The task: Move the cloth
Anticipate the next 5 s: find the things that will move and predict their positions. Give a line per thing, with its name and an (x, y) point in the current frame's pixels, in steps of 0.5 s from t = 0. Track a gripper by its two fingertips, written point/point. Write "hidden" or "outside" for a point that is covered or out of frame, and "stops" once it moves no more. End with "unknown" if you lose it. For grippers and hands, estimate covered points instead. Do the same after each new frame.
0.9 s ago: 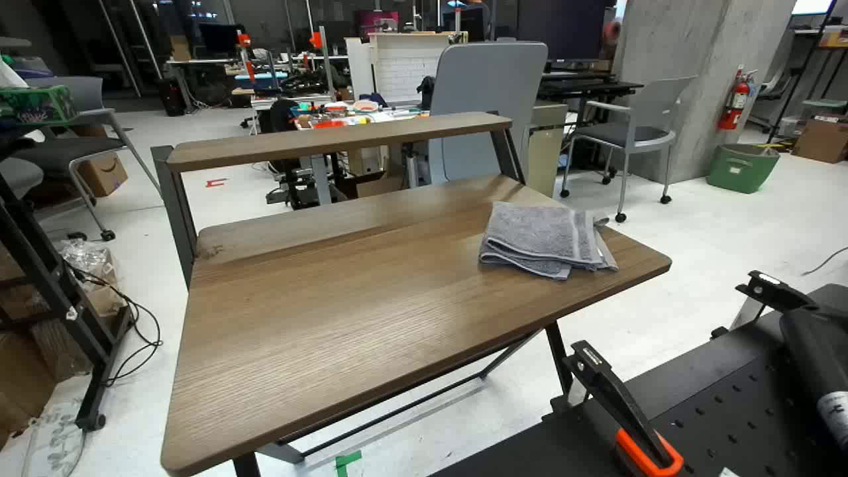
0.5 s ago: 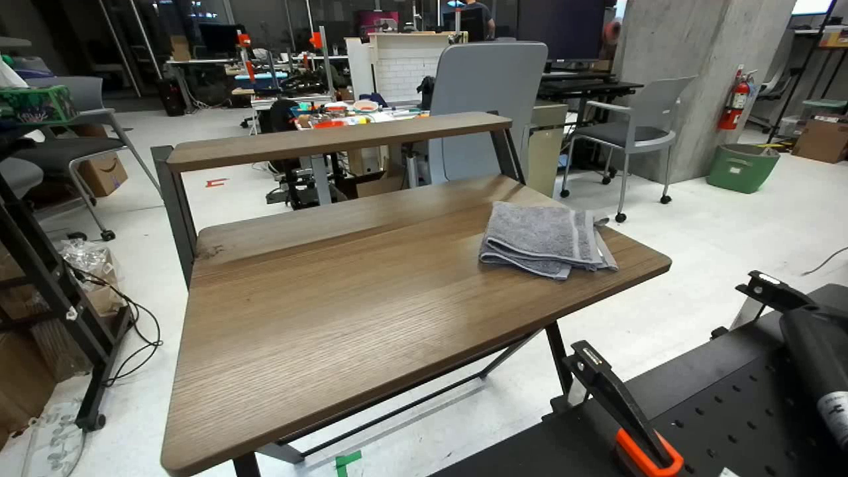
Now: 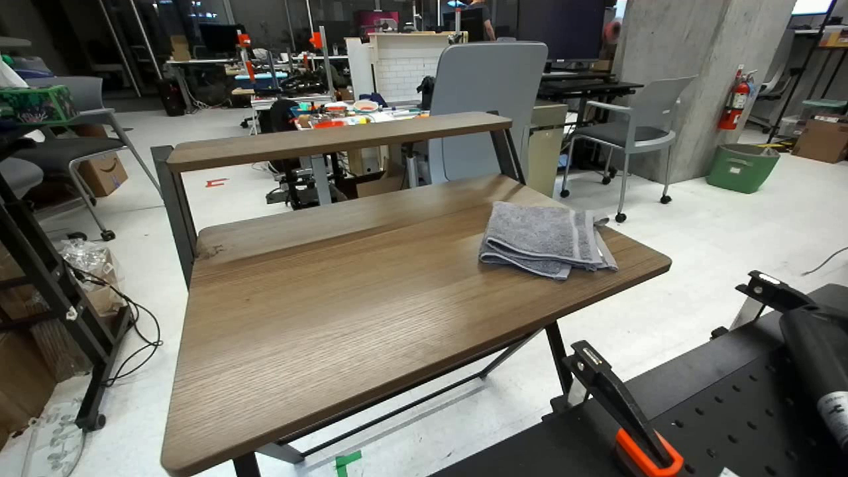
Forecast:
black robot gripper: outside outside outside outside outside outside outside outside outside (652, 17)/(738, 17) (572, 105)/(647, 103)

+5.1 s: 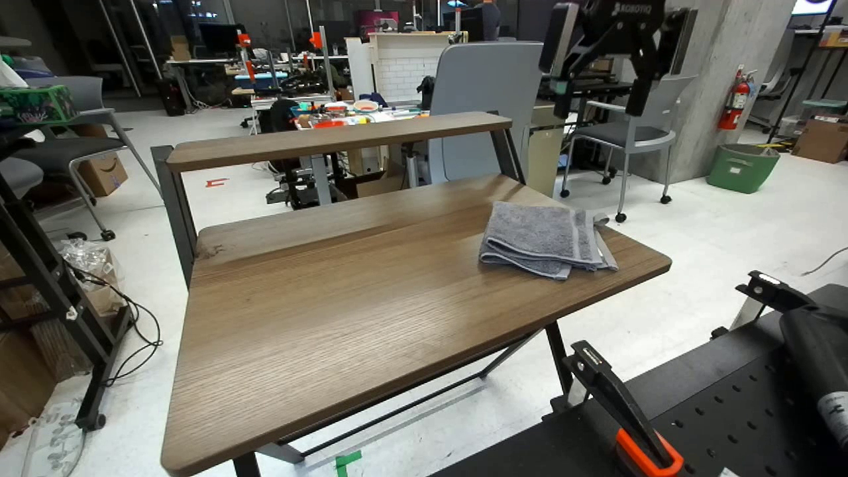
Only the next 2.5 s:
gray folded cloth: (546, 240) (546, 240) (546, 240) (523, 243) (462, 250) (426, 255)
black robot gripper: (560, 118)/(633, 115) (540, 179)/(604, 176) (518, 227)/(578, 223) (485, 246)/(542, 240) (419, 254)/(478, 244) (377, 260)/(440, 248)

